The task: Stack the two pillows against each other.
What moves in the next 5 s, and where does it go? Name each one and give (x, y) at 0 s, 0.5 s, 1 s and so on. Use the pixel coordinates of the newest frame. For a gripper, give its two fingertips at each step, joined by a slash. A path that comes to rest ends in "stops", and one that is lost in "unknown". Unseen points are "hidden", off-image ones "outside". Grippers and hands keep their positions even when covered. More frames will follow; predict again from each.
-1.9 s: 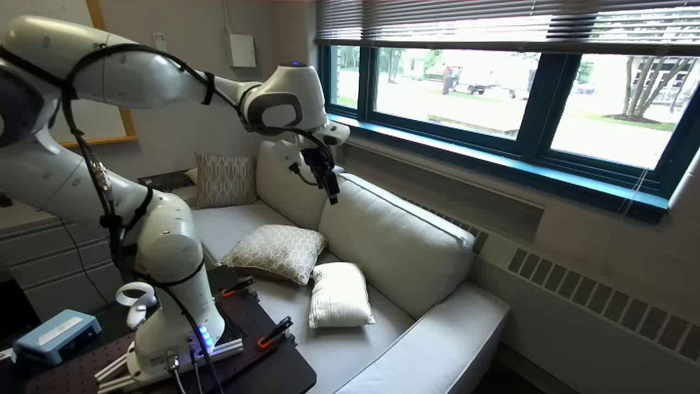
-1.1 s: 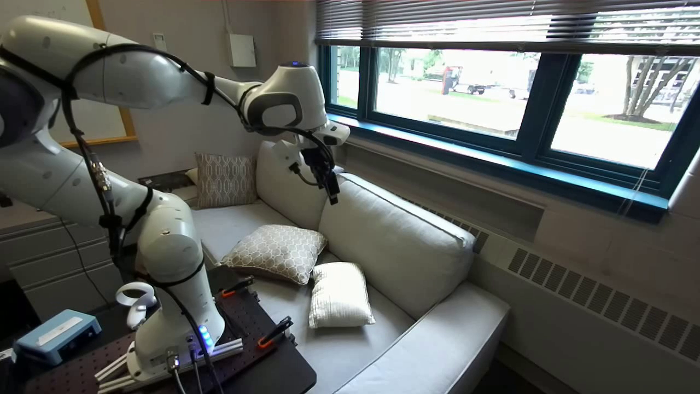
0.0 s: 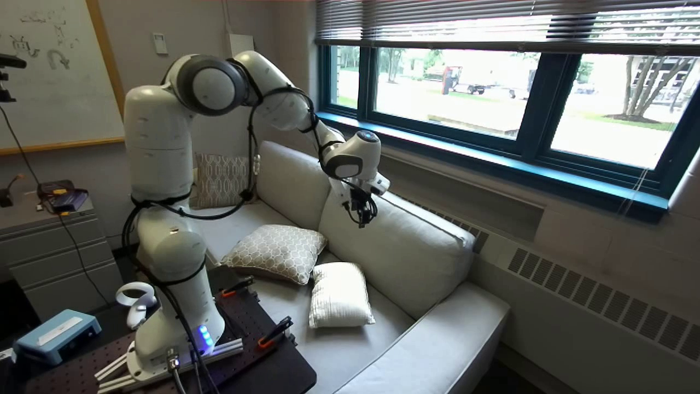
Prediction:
gripper: (362, 226)/(355, 211) (357, 244)/(351, 229) (360, 249)/(353, 235) (360, 263)/(354, 247) (347, 291)/(344, 273) (334, 305)/(334, 287) (330, 302)/(329, 287) (330, 298)/(330, 293) (334, 294)/(334, 292) (357, 296)/(357, 293) (366, 314)/(366, 307)

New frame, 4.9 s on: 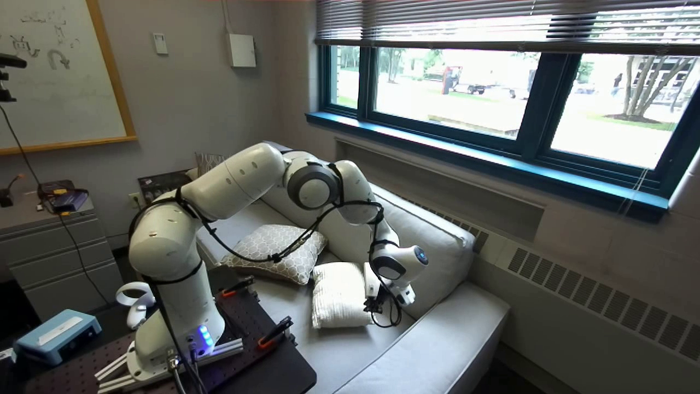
gripper: (365, 311)/(365, 306) (364, 314)/(363, 297) (357, 324)/(356, 303) (352, 323)/(353, 303) (348, 305)/(349, 285) (342, 313)/(342, 293) (336, 306)/(334, 289) (329, 305)/(325, 292) (331, 301)/(329, 297) (337, 296)/(337, 295) (353, 295)/(353, 293)

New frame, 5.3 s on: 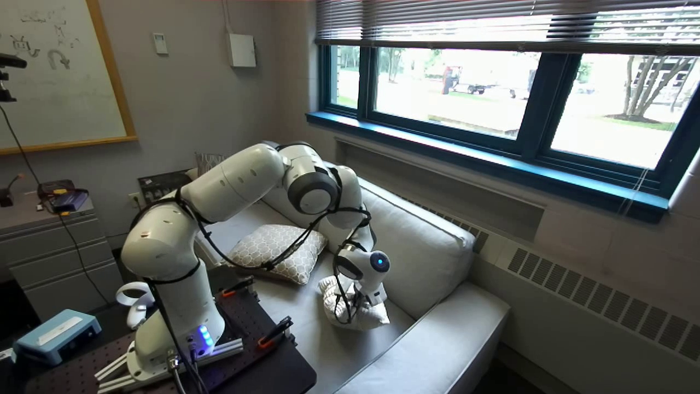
small white pillow: (353, 302) (365, 326) (360, 326) (369, 293) (383, 279) (397, 291) (393, 305) (389, 318) (388, 324) (385, 324) (382, 324)
gripper: (354, 300)/(355, 298) (359, 314)/(360, 313) (356, 311)/(357, 309) (358, 268)/(359, 266) (379, 257)/(380, 255) (392, 268)/(393, 266) (379, 294)/(380, 292) (363, 320)/(363, 320) (364, 328)/(370, 318) (366, 329)/(377, 310) (364, 318)/(374, 297)

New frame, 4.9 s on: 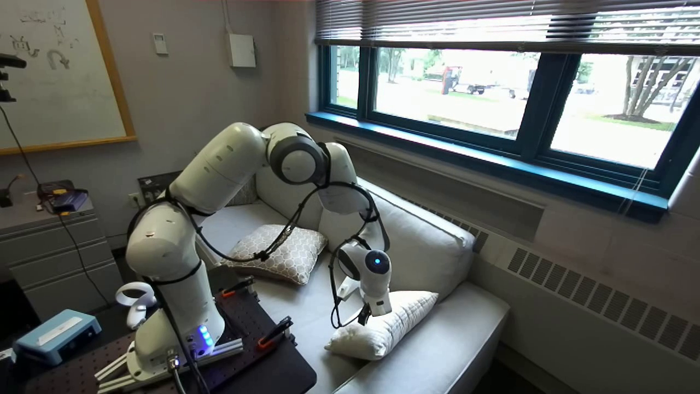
gripper: (365, 322)/(376, 302) (345, 278)/(349, 256) (311, 243)/(310, 225) (294, 239)/(291, 223) (302, 247)/(299, 231) (328, 271)/(322, 254) (327, 284)/(321, 267) (318, 280)/(313, 264) (301, 275)/(294, 259) (290, 271)/(283, 255) (284, 269)/(280, 261)

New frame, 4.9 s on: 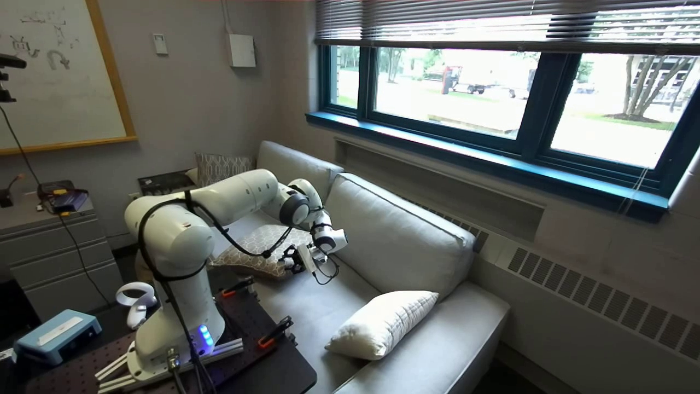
grey lattice-patterned pillow: (267, 251) (267, 251) (274, 254) (281, 257) (288, 265) (293, 268) (300, 272) (315, 285) (331, 301) (343, 301) (346, 288)
gripper: (284, 269)/(280, 260) (282, 265)/(281, 263) (294, 265)/(293, 263) (310, 274)/(310, 271) (318, 288)/(317, 286) (317, 289)/(315, 287) (322, 273)/(321, 270) (327, 272)/(326, 269) (336, 286)/(336, 282) (344, 281)/(345, 277) (338, 237)/(338, 234)

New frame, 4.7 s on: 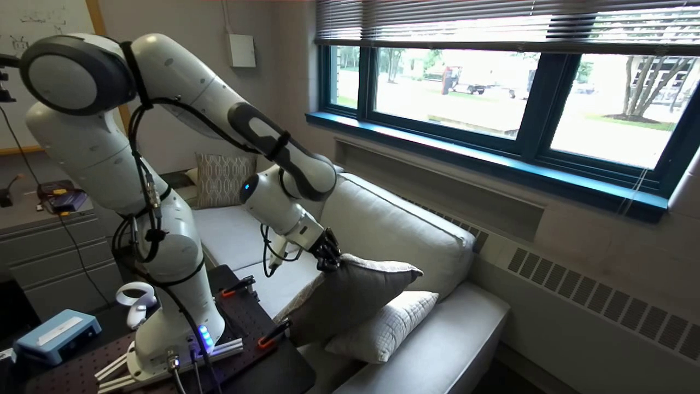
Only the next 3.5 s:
grey lattice-patterned pillow: (347, 300) (346, 277) (345, 255) (346, 290) (348, 315) stops
gripper: (343, 264)/(343, 261) (338, 216)/(337, 213) (353, 189)/(352, 187) (379, 166)/(379, 163) (381, 190)/(379, 185) (363, 217)/(356, 202) (342, 227)/(330, 211) (333, 237)/(321, 222)

